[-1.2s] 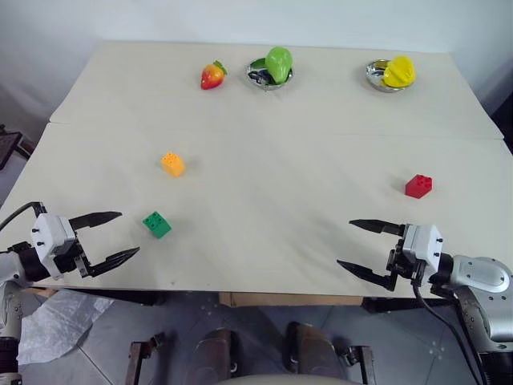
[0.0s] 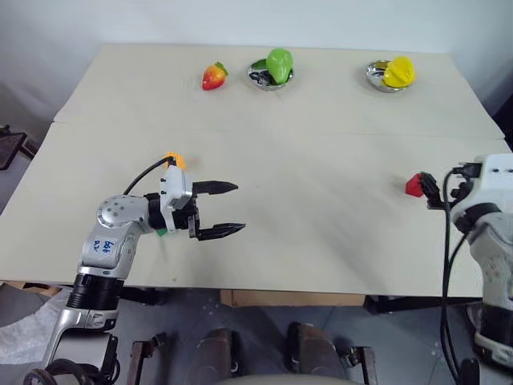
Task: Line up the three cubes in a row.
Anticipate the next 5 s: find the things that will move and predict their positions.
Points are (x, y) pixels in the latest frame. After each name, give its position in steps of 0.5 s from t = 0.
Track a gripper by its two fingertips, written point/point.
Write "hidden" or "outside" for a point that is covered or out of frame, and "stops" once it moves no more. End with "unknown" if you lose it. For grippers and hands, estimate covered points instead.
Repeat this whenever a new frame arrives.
red cube: (418, 186) (384, 193) (342, 202) (316, 207) (316, 208) (321, 209) (322, 210) (327, 211) (333, 212) (329, 211) (327, 210)
green cube: (159, 223) hidden hidden hidden (150, 226) (155, 224) (155, 225) (193, 208) (259, 190) (272, 203) (266, 207)
orange cube: (175, 163) (173, 163) (169, 164) (165, 165) (163, 166) (170, 164) (171, 164) (175, 162) (182, 159) (178, 160) (176, 161)
left gripper: (238, 187)/(245, 225) (233, 190)/(240, 228) (224, 195)/(231, 234) (203, 194)/(213, 233) (150, 200)/(169, 233) (75, 244)/(104, 263) (129, 215)/(153, 235) (191, 199)/(206, 213) (263, 180)/(270, 201) (276, 194)/(280, 215) (247, 191)/(253, 219)
right gripper: (422, 172)/(418, 180) (383, 182)/(379, 191) (339, 191)/(336, 207) (315, 187)/(314, 214) (322, 174)/(323, 215) (330, 200)/(331, 247) (335, 213)/(336, 258) (344, 218)/(343, 262) (364, 222)/(357, 264) (374, 227)/(362, 267) (365, 211)/(353, 251)

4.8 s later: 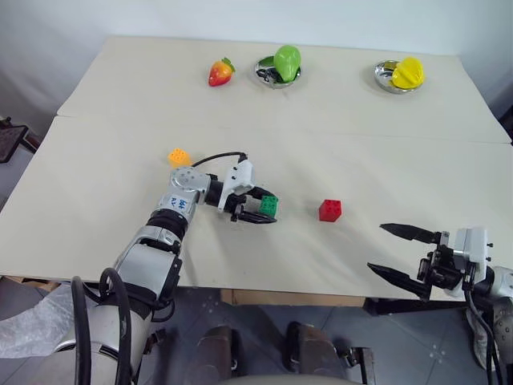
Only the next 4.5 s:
orange cube: (180, 160) (171, 162) (173, 162) (176, 161) (177, 161) (176, 160) (191, 197) (216, 201) (210, 200) (207, 200)
left gripper: (275, 196)/(277, 221) (206, 185)/(217, 217) (81, 236)/(115, 249) (108, 192)/(143, 207) (155, 154)/(184, 167) (165, 156)/(185, 164) (191, 187)/(196, 206) (215, 192)/(219, 210) (194, 189)/(197, 216) (167, 188)/(173, 219)
right gripper: (380, 225)/(367, 264) (344, 189)/(331, 231) (329, 180)/(317, 225) (345, 188)/(332, 227) (345, 194)/(331, 234) (343, 189)/(325, 229) (369, 207)/(354, 248) (361, 229)/(351, 272) (361, 222)/(352, 266) (366, 213)/(357, 257)

